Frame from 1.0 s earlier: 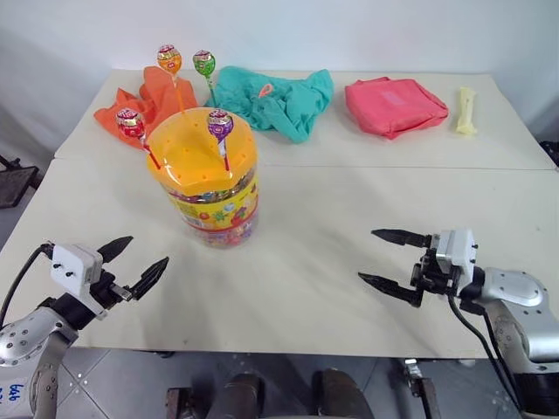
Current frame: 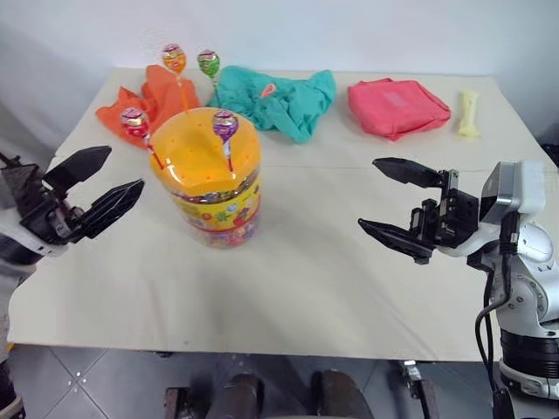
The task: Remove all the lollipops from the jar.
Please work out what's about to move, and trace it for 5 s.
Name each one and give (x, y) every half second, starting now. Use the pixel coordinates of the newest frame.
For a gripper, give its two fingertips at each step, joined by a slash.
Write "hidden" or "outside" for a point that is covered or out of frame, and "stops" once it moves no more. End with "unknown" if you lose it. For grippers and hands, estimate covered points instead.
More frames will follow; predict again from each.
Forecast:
red lollipop: (141, 134) (128, 138) (22, 83) (66, 297) (83, 286) (69, 299) (74, 293) (57, 312) (71, 296) (71, 295) (62, 305)
orange lollipop: (177, 72) (162, 73) (145, 74) (165, 72) (172, 71) (145, 73) (154, 73) (55, 133) (102, 237) (138, 256) (133, 254)
purple lollipop: (226, 134) (213, 136) (201, 141) (218, 136) (221, 135) (197, 141) (205, 137) (176, 144) (201, 138) (200, 139) (188, 142)
green lollipop: (211, 74) (197, 75) (185, 77) (204, 75) (206, 73) (183, 75) (192, 74) (163, 79) (187, 76) (186, 76) (174, 77)
left gripper: (111, 148)/(144, 181) (155, 138)/(169, 155) (47, 72)/(52, 78) (79, 298)/(82, 300) (49, 200)/(72, 213) (141, 77)/(171, 106) (172, 76)/(178, 85) (72, 131)/(75, 134) (111, 236)/(115, 240) (98, 238)/(116, 249) (64, 195)/(80, 213)
right gripper: (372, 161)/(357, 220) (370, 161)/(355, 216) (369, 146)/(352, 203) (346, 183)/(341, 240) (362, 171)/(356, 226) (385, 134)/(371, 185) (393, 120)/(373, 174) (359, 134)/(348, 196) (337, 172)/(335, 230) (287, 166)/(285, 218) (207, 147)/(198, 188)

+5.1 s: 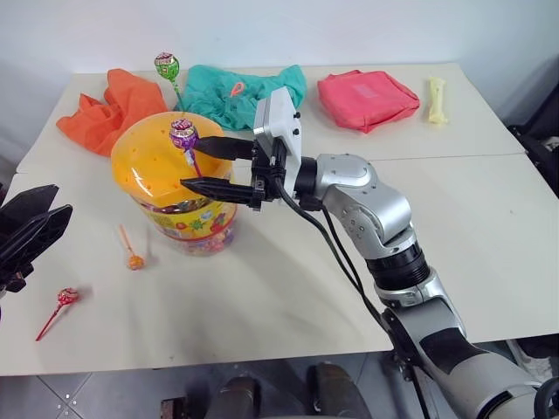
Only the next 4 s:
red lollipop: (60, 307) (58, 310) (58, 311) (59, 311) (59, 311) (49, 319) (44, 325) (49, 321) (58, 314)
orange lollipop: (132, 253) (132, 254) (132, 255) (131, 255) (131, 256) (122, 261) (116, 264) (122, 262) (130, 258)
purple lollipop: (186, 143) (262, 119) (361, 172) (379, 215) (363, 209) hidden hidden hidden (361, 208)
green lollipop: (171, 78) (169, 78) (168, 78) (166, 78) (167, 76) (152, 74) (166, 77) (308, 172) (422, 248)
left gripper: (58, 186)/(73, 206) (76, 196)/(89, 221) (115, 233)/(124, 263) (93, 230)/(106, 256) (39, 200)/(59, 218) (41, 199)/(62, 217) (54, 199)/(75, 219) (121, 233)/(133, 260) (171, 259)/(178, 290)
right gripper: (190, 143)/(180, 182) (255, 129)/(251, 139) (360, 176)/(357, 183) (324, 170)/(318, 184) (216, 101)/(204, 123) (154, 80)/(137, 95) (161, 79)/(156, 84) (303, 171)/(300, 180) (417, 244)/(416, 256)

